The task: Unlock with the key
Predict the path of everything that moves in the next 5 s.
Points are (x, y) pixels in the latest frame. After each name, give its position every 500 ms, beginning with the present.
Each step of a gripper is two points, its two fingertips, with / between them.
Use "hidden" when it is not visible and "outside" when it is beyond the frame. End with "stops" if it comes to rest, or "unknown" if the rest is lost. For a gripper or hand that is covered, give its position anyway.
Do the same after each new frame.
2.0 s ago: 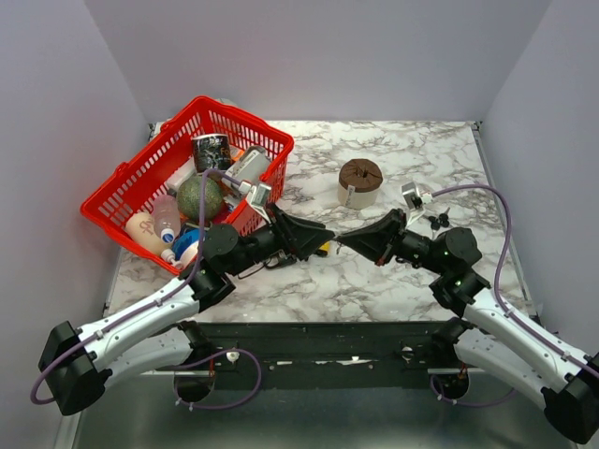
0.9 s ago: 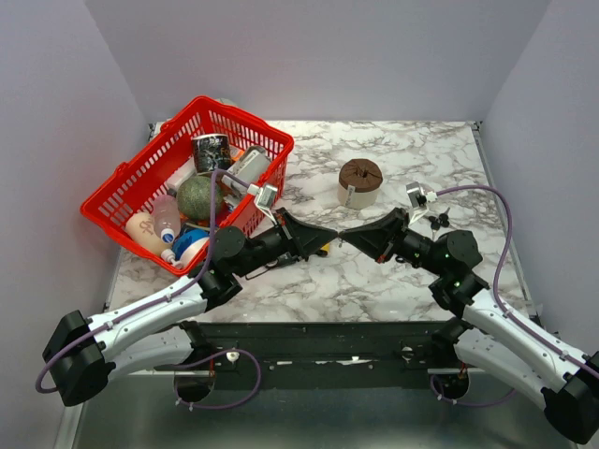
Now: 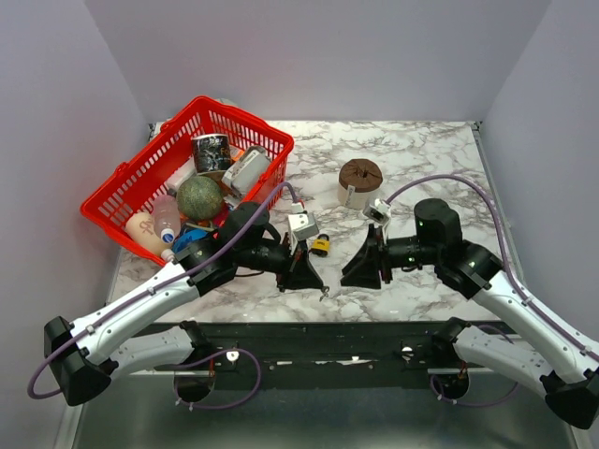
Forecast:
yellow padlock: (320, 245) (320, 245) (320, 245) (320, 245) (320, 245) (320, 245) (320, 245) (320, 245) (322, 240) (328, 227) (327, 231)
small silver keys: (324, 293) (326, 298) (326, 296) (326, 293) (344, 253) (365, 252) (366, 253) (365, 255) (361, 257) (354, 257) (337, 262)
robot's left gripper: (324, 285)/(324, 285) (323, 291)/(323, 291) (324, 292)/(324, 292) (324, 290)/(324, 290) (315, 250)/(333, 270) (319, 238)/(342, 254) (312, 239)/(335, 254) (316, 242)/(330, 251) (317, 242)/(331, 249) (327, 229)/(342, 233) (325, 233)/(340, 236)
robot's right gripper: (341, 282)/(342, 272) (331, 296)/(331, 289) (326, 297)/(326, 290) (324, 295)/(324, 295) (348, 256)/(348, 256) (366, 253)/(366, 253) (367, 255)/(367, 255) (367, 258)/(367, 258) (365, 260)/(365, 260) (355, 262)/(355, 262) (337, 265)/(337, 265)

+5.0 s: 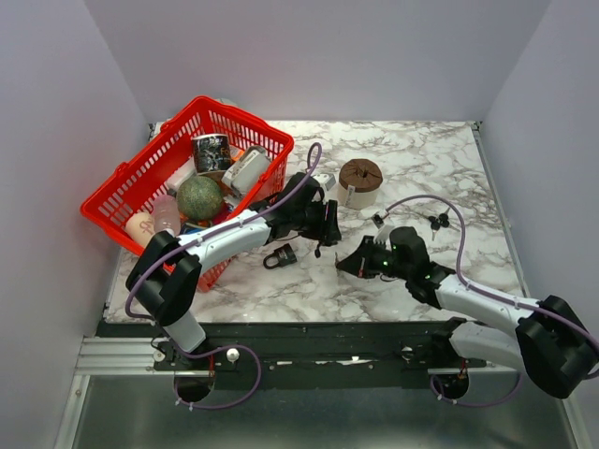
small silver keys: (337, 262) (331, 254) stops
robot's right gripper: (337, 265)/(337, 265) (332, 257)/(332, 257) (330, 254)/(330, 254) (330, 254)/(330, 254) (330, 254)/(330, 254) (330, 256)/(330, 256) (330, 257)/(330, 257) (331, 260)/(331, 260) (331, 259)/(331, 259) (331, 257)/(331, 257) (329, 255)/(329, 255)

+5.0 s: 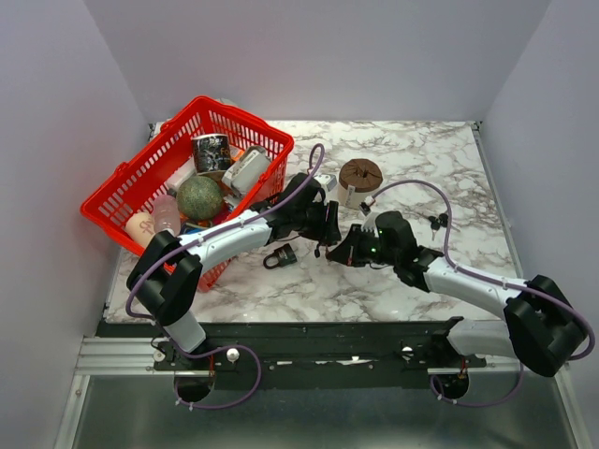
yellow padlock: (327, 231) (327, 231) (327, 231) (328, 227) (329, 223) (330, 220) (331, 219) (332, 217) (334, 213) (340, 204) (348, 198)
small silver keys: (328, 253) (330, 253) (330, 251) (330, 248) (331, 246) (332, 243) (333, 241) (334, 237) (335, 233) (339, 224) (344, 219)
robot's left gripper: (326, 233)/(340, 237) (325, 233)/(340, 236) (326, 232)/(341, 236) (326, 228)/(341, 231) (328, 224)/(343, 227) (329, 222)/(344, 225) (330, 219)/(345, 222) (331, 219)/(346, 222) (331, 217)/(346, 220) (339, 202)/(353, 207) (346, 198)/(358, 205)
robot's right gripper: (329, 255)/(329, 255) (331, 254)/(331, 254) (332, 253)/(332, 253) (330, 248)/(330, 248) (331, 244)/(331, 244) (333, 241)/(333, 241) (334, 238)/(334, 238) (335, 231)/(335, 231) (335, 229)/(335, 229) (343, 217)/(343, 217) (347, 215)/(347, 215)

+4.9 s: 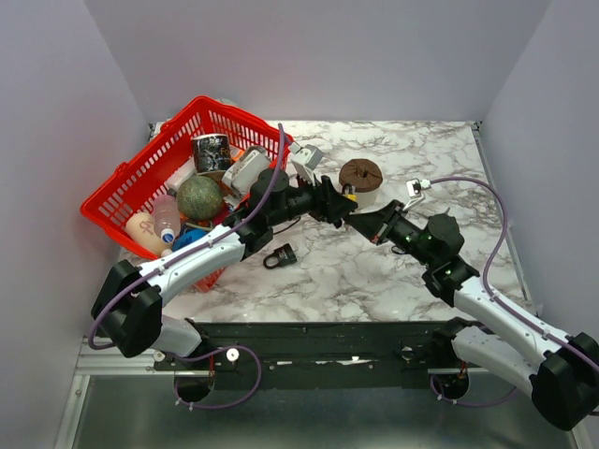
yellow padlock: (348, 198) (347, 202) (342, 215) (336, 233) (330, 259) (327, 261) (326, 269) (324, 271) (322, 263) (321, 256) (323, 254)
small silver keys: (343, 219) (343, 224) (339, 237) (332, 251) (325, 280) (321, 279) (318, 287) (318, 290) (315, 281) (311, 272) (314, 269)
robot's left gripper: (346, 198)/(358, 205) (348, 198)/(360, 205) (342, 208)/(354, 213) (335, 222)/(346, 229) (333, 251)/(336, 264) (329, 249)/(333, 262) (332, 263)/(333, 276) (330, 265)/(330, 278) (323, 252)/(328, 264) (317, 245)/(327, 256) (316, 244)/(328, 252)
robot's right gripper: (347, 215)/(347, 215) (349, 215)/(349, 215) (349, 223)/(355, 223) (357, 224)/(370, 220) (347, 238)/(358, 225) (333, 245)/(344, 231) (332, 260)/(333, 237) (335, 263)/(335, 256) (335, 250)/(335, 250) (335, 243)/(335, 243) (348, 235)/(366, 232)

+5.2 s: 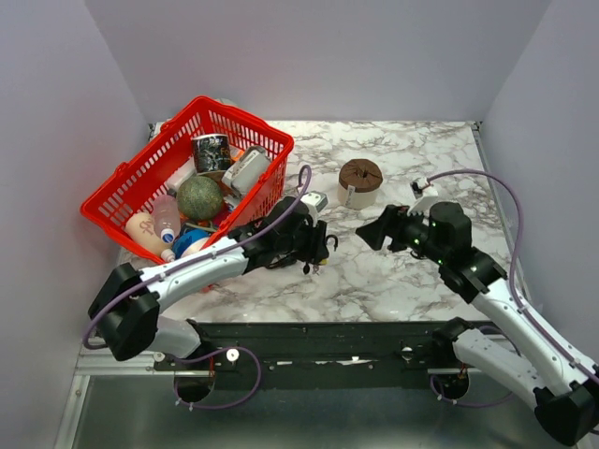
yellow padlock: (324, 254) (329, 254) (329, 243) (327, 234) stops
small silver keys: (316, 269) (324, 273) (328, 259) (326, 250) stops
black padlock: (280, 257) (280, 257) (280, 257) (280, 257) (280, 257) hidden hidden hidden hidden (295, 243) (295, 243)
robot's left gripper: (316, 248)/(329, 254) (327, 249)/(341, 251) (321, 237)/(335, 238) (319, 231)/(333, 232) (309, 224)/(337, 226) (313, 217)/(343, 223) (278, 280)/(308, 282) (278, 256)/(306, 255) (276, 241)/(304, 244) (274, 248)/(297, 249) (279, 249)/(298, 250)
robot's right gripper: (358, 229)/(378, 227) (371, 237)/(392, 234) (373, 240)/(395, 238) (373, 241)/(395, 239) (373, 242)/(396, 239) (374, 245)/(394, 240) (366, 245)/(384, 240) (366, 245)/(383, 240) (366, 246)/(384, 241) (366, 248)/(383, 243) (368, 248)/(387, 244)

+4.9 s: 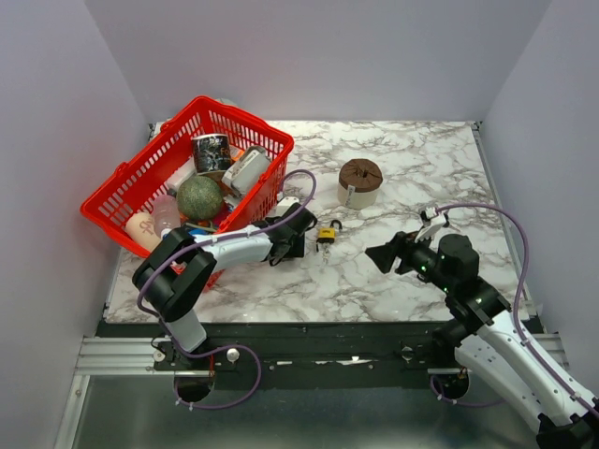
bunch of black-headed keys: (438, 223) hidden (438, 223) (438, 223) (438, 223) (436, 224) (431, 226) (424, 228) stops
robot's left gripper: (278, 249)/(297, 250) (286, 244)/(308, 248) (291, 232)/(319, 239) (321, 204)/(348, 218) (320, 226)/(345, 242) stops
robot's right gripper: (367, 249)/(385, 244) (391, 232)/(415, 236) (425, 208)/(448, 219) (435, 208)/(456, 216) (435, 215)/(451, 220) (436, 217)/(443, 220) (429, 219)/(435, 221) (417, 213)/(421, 214) (423, 217)/(435, 220) (423, 220)/(435, 222) (421, 222)/(424, 222)

